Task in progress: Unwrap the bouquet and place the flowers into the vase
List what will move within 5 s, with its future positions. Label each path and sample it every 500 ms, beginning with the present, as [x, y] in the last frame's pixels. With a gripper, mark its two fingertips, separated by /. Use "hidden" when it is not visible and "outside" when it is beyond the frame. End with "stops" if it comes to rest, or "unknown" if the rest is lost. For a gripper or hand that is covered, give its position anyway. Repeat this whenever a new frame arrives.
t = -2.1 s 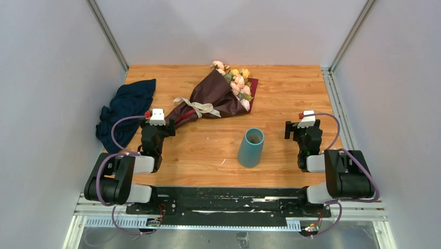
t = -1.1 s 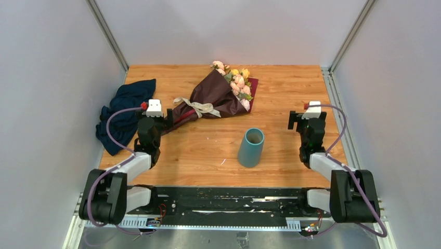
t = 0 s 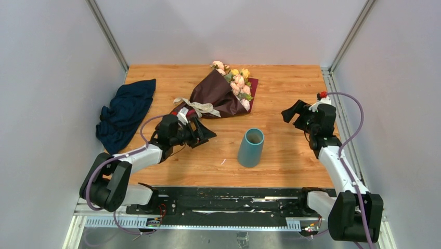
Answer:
teal vase: [251, 147] [251, 147] [251, 147] [251, 147] [253, 147] [259, 145] [266, 141] [271, 137] [272, 135] stops
robot's left gripper: [208, 140]/[216, 134] [210, 139]/[216, 137] [221, 160]/[221, 160] [231, 157]/[231, 157] [239, 159]/[239, 159] [246, 158]/[246, 158] [252, 156]/[252, 156] [258, 153]/[258, 153] [256, 148]/[256, 148] [256, 145]/[256, 145] [255, 143]/[255, 143]
robot's right gripper: [283, 112]/[297, 118] [281, 122]/[291, 127] [276, 143]/[276, 143] [270, 157]/[270, 157] [268, 158]/[268, 158] [270, 159]/[270, 159] [273, 160]/[273, 160] [272, 158]/[272, 158] [272, 155]/[272, 155] [272, 153]/[272, 153] [268, 153]/[268, 153]

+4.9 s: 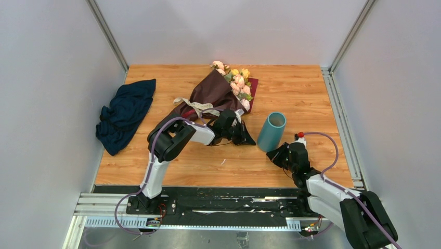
teal vase: [271, 132] [271, 131] [272, 125] [273, 116] [273, 111] [274, 110] [274, 108] [274, 106] [274, 99] [276, 90] [276, 87]
robot's left gripper: [255, 143]/[255, 143] [254, 141]/[254, 141] [254, 138]/[254, 138] [252, 138]/[252, 138] [249, 138]/[249, 138] [249, 139]/[249, 139] [248, 139]/[248, 139] [246, 140]/[246, 140] [246, 141]/[246, 141] [240, 139]/[240, 139] [219, 131]/[220, 131]
robot's right gripper: [268, 153]/[268, 153] [268, 152]/[268, 152] [267, 146]/[267, 146] [265, 136]/[265, 136] [264, 131]/[264, 131] [263, 132]/[263, 132] [268, 131]/[268, 131] [273, 131]/[273, 131] [269, 119]/[269, 119] [274, 110]/[274, 110] [269, 110]/[275, 117]

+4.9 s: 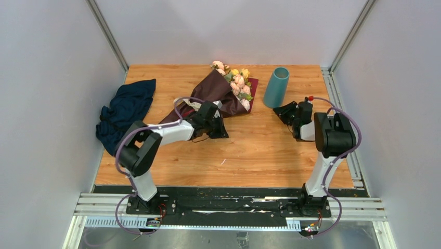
flower bouquet in maroon paper: [215, 97] [215, 97] [215, 97] [215, 96] [215, 96] [215, 100] [218, 105] [219, 108] [218, 108] stops
cream ribbon: [196, 106] [198, 106] [198, 106] [199, 105] [200, 106] [203, 113] [204, 122] [203, 127] [199, 128] stops
robot's left gripper: [229, 136]/[229, 136] [183, 111]/[201, 116] [182, 111]/[196, 123] [183, 105]/[195, 118] [192, 118]/[192, 118] [210, 121]/[210, 121] [219, 129]/[221, 128] [201, 118]/[222, 114] [184, 126]/[200, 118] [177, 119]/[190, 110] [178, 125]/[195, 118]
robot's right gripper: [274, 109]/[276, 112] [250, 121]/[260, 126] [248, 122]/[258, 127] [245, 120]/[254, 125] [245, 121]/[253, 125] [248, 121]/[257, 123] [254, 130]/[264, 131] [247, 131]/[260, 132] [227, 131]/[240, 130] [214, 138]/[216, 138] [217, 145]/[223, 144]

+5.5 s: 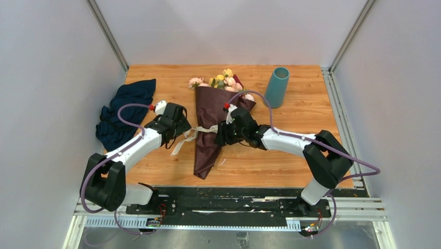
cream ribbon: [200, 133] [203, 132] [206, 131] [208, 131] [209, 130] stops
robot's left gripper: [171, 135]/[186, 126] [184, 146]/[191, 130] [187, 148]/[188, 131] [185, 141]/[185, 141] [183, 129]/[183, 129] [178, 130]/[178, 130] [171, 126]/[171, 126] [168, 128]/[168, 128] stops
robot's right gripper: [214, 142]/[221, 140] [217, 146]/[224, 143] [222, 144]/[228, 141] [227, 150]/[233, 147] [229, 144]/[236, 143] [236, 130]/[247, 132] [233, 126]/[239, 132] [232, 119]/[235, 123] [237, 126]/[242, 130] [235, 126]/[239, 130] [235, 122]/[238, 125]

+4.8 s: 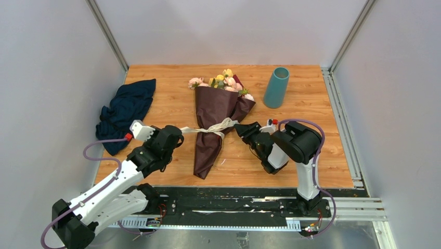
cream ribbon: [210, 128] [210, 128] [210, 128] [215, 127] [219, 127] [220, 129] [214, 137] [212, 140] stops
robot's left gripper: [166, 131]/[166, 131] [167, 131]/[167, 131] [166, 131]/[166, 131] [160, 118]/[160, 118] [141, 119]/[141, 119] [123, 127]/[123, 127] [118, 135]/[134, 116] [152, 128]/[170, 118] [151, 132]/[168, 122] [141, 139]/[159, 126] [142, 139]/[160, 127]
robot's right gripper: [235, 124]/[239, 127] [234, 121]/[235, 123] [235, 122]/[235, 122] [244, 119]/[244, 119] [275, 110]/[275, 110] [306, 109]/[306, 109] [301, 112]/[310, 117] [248, 136]/[258, 133] [214, 128]/[222, 122] [216, 132]/[218, 129] [216, 128]/[216, 128]

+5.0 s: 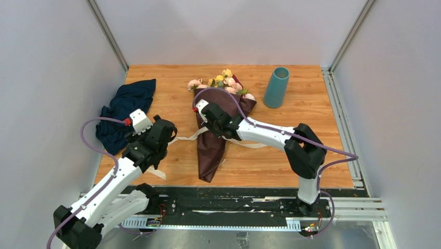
cream ribbon: [209, 140] [210, 137] [233, 118] [262, 115] [275, 132] [272, 140] [272, 139] [274, 137] [280, 131] stops
robot's left gripper: [142, 140]/[160, 127] [145, 139]/[162, 127] [147, 138]/[165, 127] [150, 137]/[168, 126] [153, 138]/[170, 128] [156, 140]/[173, 130] [157, 141]/[175, 131] [157, 142]/[175, 132] [158, 142]/[175, 132] [181, 132]/[201, 129] [193, 133]/[212, 133]
robot's right gripper: [216, 128]/[216, 128] [219, 114]/[219, 114] [260, 70]/[260, 70] [323, 41]/[323, 41] [278, 110]/[278, 110] [260, 131]/[275, 128] [259, 138]/[273, 135] [269, 130]/[269, 130] [287, 127]/[287, 127] [263, 118]/[276, 117] [262, 124]/[273, 124]

